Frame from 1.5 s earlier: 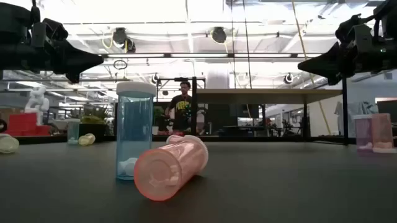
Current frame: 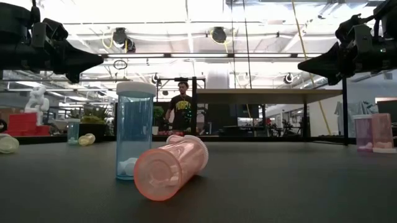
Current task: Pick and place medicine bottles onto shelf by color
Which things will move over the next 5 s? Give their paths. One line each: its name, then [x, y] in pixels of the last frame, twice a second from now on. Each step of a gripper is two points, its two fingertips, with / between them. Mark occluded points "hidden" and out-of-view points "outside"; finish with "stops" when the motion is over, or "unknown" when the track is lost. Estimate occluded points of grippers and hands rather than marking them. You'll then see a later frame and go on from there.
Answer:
robot's left gripper: [104, 62]/[104, 60] [104, 62]/[104, 60] [104, 62]/[104, 60] [104, 62]/[104, 60] [104, 62]/[104, 60] [105, 63]/[105, 61] [104, 41]/[103, 38] [106, 35]/[106, 32] [116, 71]/[121, 66] [78, 114]/[89, 111] [68, 118]/[78, 117]
robot's right gripper: [300, 78]/[300, 78] [300, 78]/[300, 78] [300, 78]/[300, 78] [298, 70]/[298, 70] [297, 62]/[297, 62] [297, 63]/[297, 63] [300, 43]/[300, 48] [294, 24]/[294, 30] [283, 11]/[282, 19] [273, 19]/[274, 31] [269, 20]/[271, 31]

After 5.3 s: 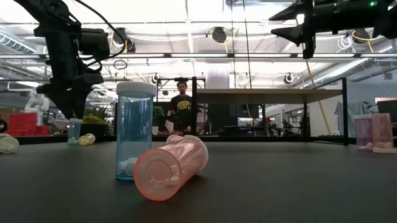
small teal pill bottle: [74, 132] [76, 132] [73, 132] [73, 132] [73, 132] [105, 104] [141, 71] [182, 66] [204, 65] [207, 47] [206, 35]
robot's left gripper: [70, 121]/[79, 120] [72, 121]/[80, 120] [70, 119]/[82, 118] [69, 123]/[79, 122] [70, 125]/[77, 125] [80, 112]/[85, 110] [141, 67]/[145, 65] [188, 58]/[192, 55] [204, 68]/[209, 66] [203, 39]/[206, 35] [202, 29]/[204, 24]
robot's right gripper: [269, 20]/[271, 31] [269, 20]/[271, 31] [269, 20]/[271, 31] [269, 20]/[271, 31] [269, 20]/[271, 31] [270, 18]/[272, 30] [270, 15]/[272, 27] [268, 33]/[270, 43] [267, 37]/[270, 47] [234, 19]/[239, 25] [225, 16]/[230, 25]

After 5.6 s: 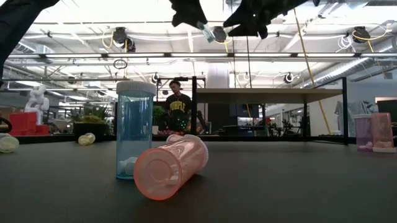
small teal pill bottle: [206, 32] [206, 51] [206, 69] [207, 84] stops
robot's left gripper: [203, 28]/[206, 23] [212, 42]/[215, 38] [209, 79]/[213, 78] [205, 80]/[209, 79] [204, 82]/[208, 81] [205, 82]/[208, 81] [204, 82]/[209, 81] [205, 75]/[210, 74] [173, 28]/[177, 25] [137, 31]/[143, 26] [127, 50]/[134, 44]
robot's right gripper: [224, 26]/[229, 36] [226, 31]/[232, 38] [233, 44]/[240, 51] [234, 46]/[241, 54] [234, 47]/[242, 54] [234, 47]/[242, 55] [234, 46]/[242, 55] [233, 45]/[241, 54] [219, 3]/[222, 18] [214, 8]/[215, 23] [242, 50]/[247, 61]

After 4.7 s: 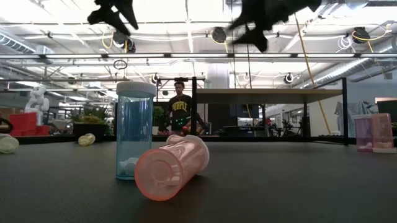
robot's left gripper: [130, 39]/[137, 33] [122, 55]/[128, 48] [156, 37]/[156, 24] [160, 26]/[159, 11] [120, 58]/[119, 43] [62, 87]/[64, 77] [43, 81]/[55, 70] [73, 102]/[87, 101] [83, 128]/[100, 127] [75, 137]/[92, 138] [88, 140]/[97, 140]
robot's right gripper: [227, 37]/[231, 49] [253, 43]/[260, 53] [320, 27]/[331, 41] [318, 35]/[322, 40] [252, 48]/[257, 57] [255, 64]/[261, 72] [245, 72]/[249, 78] [234, 72]/[239, 77] stops

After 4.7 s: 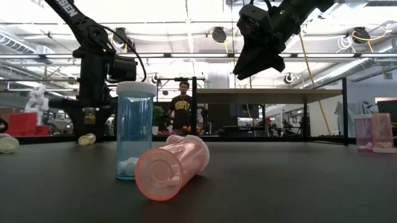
small yellow pill bottle: [87, 139] [90, 139] [100, 127] [140, 62] [187, 17] [212, 10] [219, 12] [230, 21] [240, 43] [241, 53] [240, 59]
robot's left gripper: [81, 138]/[95, 138] [88, 142]/[98, 142] [98, 136]/[106, 134] [151, 59]/[153, 52] [193, 12]/[194, 6] [218, 2]/outside [216, 5]/[219, 3] [231, 17]/[234, 14] [244, 39]/[246, 37] [240, 56]/[243, 54] [235, 62]/[237, 60]
robot's right gripper: [235, 74]/[239, 79] [235, 74]/[239, 79] [235, 65]/[238, 71] [234, 20]/[236, 30] outside/[226, 1] outside outside outside/[235, 4] [234, 0]/[241, 9] [237, 2]/[245, 10] [240, 9]/[247, 17]

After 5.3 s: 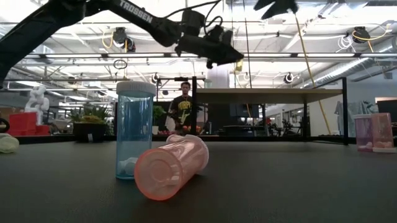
small yellow pill bottle: [239, 63] [240, 64] [241, 64] [243, 58] [250, 30] [250, 28] [249, 30] [249, 30] [239, 46] [230, 75] [234, 84]
robot's left gripper: [242, 59]/[245, 56] [247, 49]/[253, 47] [234, 66]/[240, 64] [248, 44]/[254, 43] [252, 21]/[257, 21] [251, 19]/[257, 19] [251, 20]/[256, 20] [250, 20]/[256, 19] [226, 43]/[241, 42] [182, 32]/[195, 29] [182, 33]/[195, 29]
robot's right gripper: [255, 10]/[262, 18] outside/[284, 8] outside/[284, 8] [271, 5]/[270, 14] [255, 4]/[256, 15] [249, 14]/[251, 23] [247, 19]/[249, 26] [248, 20]/[248, 24] [236, 39]/[238, 42] [225, 72]/[228, 74] [230, 76]/[232, 77]

